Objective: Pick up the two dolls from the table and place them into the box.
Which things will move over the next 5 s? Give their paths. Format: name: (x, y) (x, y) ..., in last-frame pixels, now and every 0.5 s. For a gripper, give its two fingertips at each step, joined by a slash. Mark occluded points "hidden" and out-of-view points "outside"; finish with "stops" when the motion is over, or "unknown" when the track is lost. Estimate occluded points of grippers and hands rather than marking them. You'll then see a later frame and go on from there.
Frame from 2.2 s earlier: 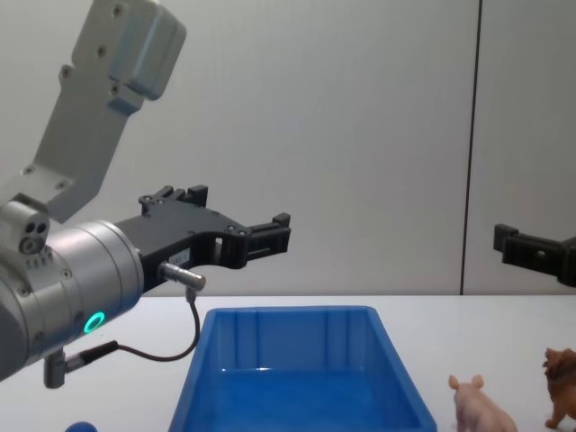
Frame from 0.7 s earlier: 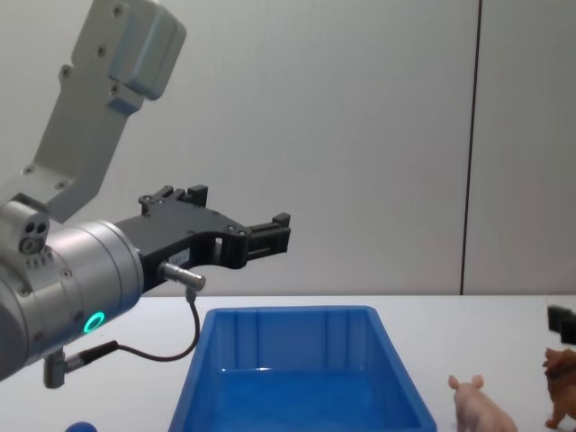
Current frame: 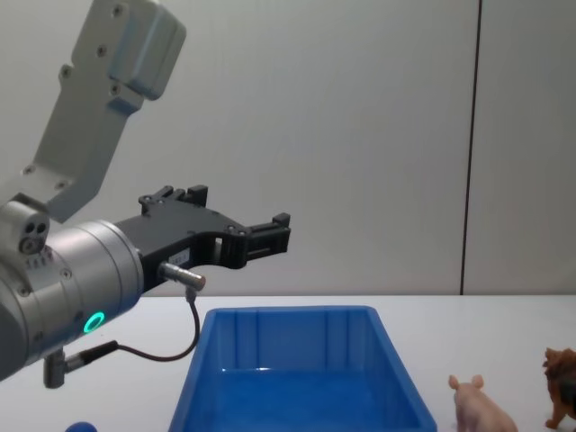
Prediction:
brown toy lion: (569, 391) (569, 391) (566, 378) (533, 317) (455, 258) (352, 297) (248, 404) (249, 410) stops
right gripper: (564, 391)/(574, 380) (569, 408)/(574, 398) (569, 403)/(574, 393) (534, 333)/(555, 324) (454, 271)/(484, 264) (379, 257)/(418, 250) (326, 263)/(382, 255) (385, 278)/(451, 266) (438, 330)/(508, 317) (461, 391)/(528, 378) (462, 429)/(519, 421)

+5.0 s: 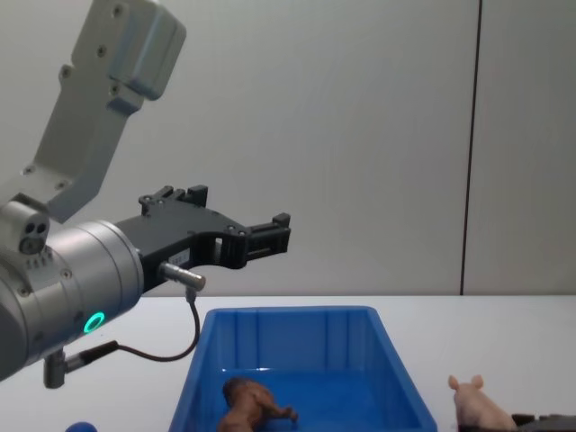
pink toy pig: (481, 413) (484, 403) (429, 344) (374, 285) (332, 349) (311, 373) stops
left gripper: (201, 193)/(284, 222) (201, 193)/(284, 222) (201, 193)/(284, 222) (201, 193)/(284, 222) (201, 193)/(284, 222) (201, 193)/(284, 222) (201, 193)/(284, 222) (158, 220)/(244, 250) (109, 258)/(198, 290) (60, 335)/(152, 366) (42, 390)/(135, 420)
right gripper: (463, 430)/(518, 424) (472, 428)/(506, 417) (416, 358)/(450, 348) (360, 289)/(393, 279) (327, 269)/(373, 257) (327, 283)/(391, 266) (402, 282)/(466, 266) (429, 282)/(494, 266) (452, 282)/(517, 266) (456, 282)/(521, 266) (457, 282)/(522, 266)

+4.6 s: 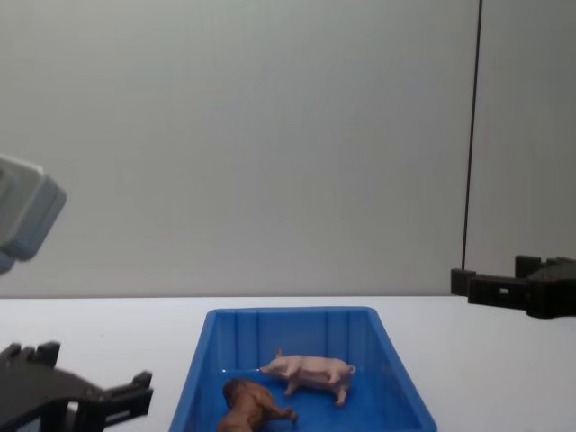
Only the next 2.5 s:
blue round-headed figure: hidden (81, 430) (81, 430) (81, 427) (99, 382) (125, 320)
left gripper: (51, 350)/(144, 381) (40, 401)/(133, 430) outside outside (78, 386)/(121, 393) (106, 321)/(151, 334)

